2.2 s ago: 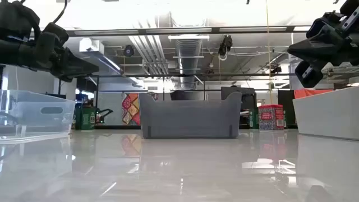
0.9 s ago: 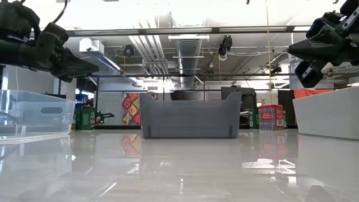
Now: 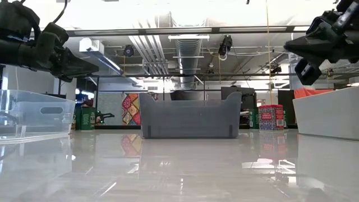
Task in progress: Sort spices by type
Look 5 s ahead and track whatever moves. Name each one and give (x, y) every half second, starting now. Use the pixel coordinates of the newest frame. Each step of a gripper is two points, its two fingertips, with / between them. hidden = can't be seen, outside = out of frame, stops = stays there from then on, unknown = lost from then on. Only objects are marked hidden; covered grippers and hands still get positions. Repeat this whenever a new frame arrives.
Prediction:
red patterned smoked paprika tin: (271, 118) (271, 118) (271, 118) (271, 118) (271, 118) (269, 118) (266, 115) (263, 101) (286, 68) (329, 82) (328, 105)
robot's right gripper: (284, 53)/(284, 53) (270, 52)/(270, 52) (269, 81)/(279, 84) (266, 102)/(286, 102) (262, 110)/(280, 110) (254, 115)/(271, 115) (258, 114)/(268, 115) (248, 97)/(258, 99) (283, 43)/(296, 50) (317, 85)/(337, 85) (311, 103)/(331, 104)

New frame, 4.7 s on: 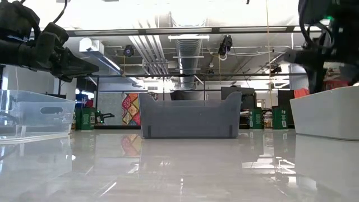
red patterned smoked paprika tin: (331, 101) (325, 108) hidden hidden hidden hidden hidden hidden hidden hidden hidden
robot's right gripper: (316, 99)/(337, 100) (308, 103)/(331, 105) (306, 103)/(329, 105) (299, 98)/(326, 100) (279, 64)/(300, 68) outside outside outside outside outside outside

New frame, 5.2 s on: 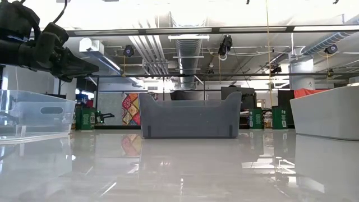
red patterned smoked paprika tin: hidden hidden hidden hidden hidden hidden (333, 45) (333, 40) (343, 69) (339, 82) (339, 80)
robot's right gripper: outside outside outside outside outside outside (348, 30)/(332, 43) (325, 28)/(344, 32) (345, 68)/outside (339, 70)/outside (339, 71)/outside

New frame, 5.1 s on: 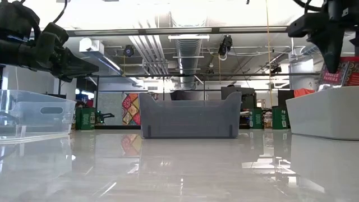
red patterned smoked paprika tin: (339, 80) (343, 91) (345, 98) (344, 103) hidden hidden hidden hidden hidden hidden hidden
robot's right gripper: (336, 74)/outside (336, 87)/outside (334, 93)/outside (331, 96)/(358, 96) (324, 98)/(353, 98) (320, 98)/(346, 98) (313, 93)/(343, 95) (299, 76)/(328, 80) (231, 57)/(245, 64) (187, 50)/(196, 53) (180, 11)/(184, 21)

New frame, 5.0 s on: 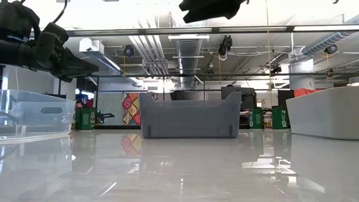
clear plastic bin: (31, 116) (31, 116) (31, 116) (31, 116) (34, 115) (37, 115) stops
robot's left gripper: (98, 70)/(98, 70) (100, 60)/(100, 60) (98, 35)/(98, 35) (96, 27)/(96, 27) (95, 19)/(95, 19) (57, 10)/(57, 10) outside outside outside outside outside
robot's right gripper: (180, 11)/(184, 21) (184, 8)/(188, 22) (189, 3)/(191, 18) outside/(202, 2) outside/(207, 5) outside/(217, 10) outside/(214, 9) outside/(215, 12) (227, 26)/(224, 33) (224, 23)/(222, 32) (218, 27)/(219, 36)

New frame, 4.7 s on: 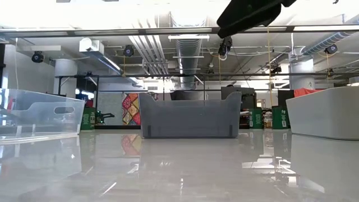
red patterned smoked paprika tin: hidden hidden hidden hidden hidden (48, 95) (57, 102) (65, 111) (66, 113) stops
robot's left gripper: outside outside outside outside (3, 71)/outside (51, 88)/(33, 79) (66, 98)/(41, 97) (79, 96)/(52, 95) (74, 24)/(44, 2) (64, 0)/outside (76, 23)/outside
robot's right gripper: (219, 26)/(220, 35) (218, 27)/(219, 36) (218, 27)/(219, 36) (218, 27)/(218, 36) (218, 28)/(218, 36) (217, 26)/(217, 35) (218, 24)/(218, 33) (225, 20)/(222, 31) outside/(190, 15) outside/(126, 12) (48, 36)/(88, 54)

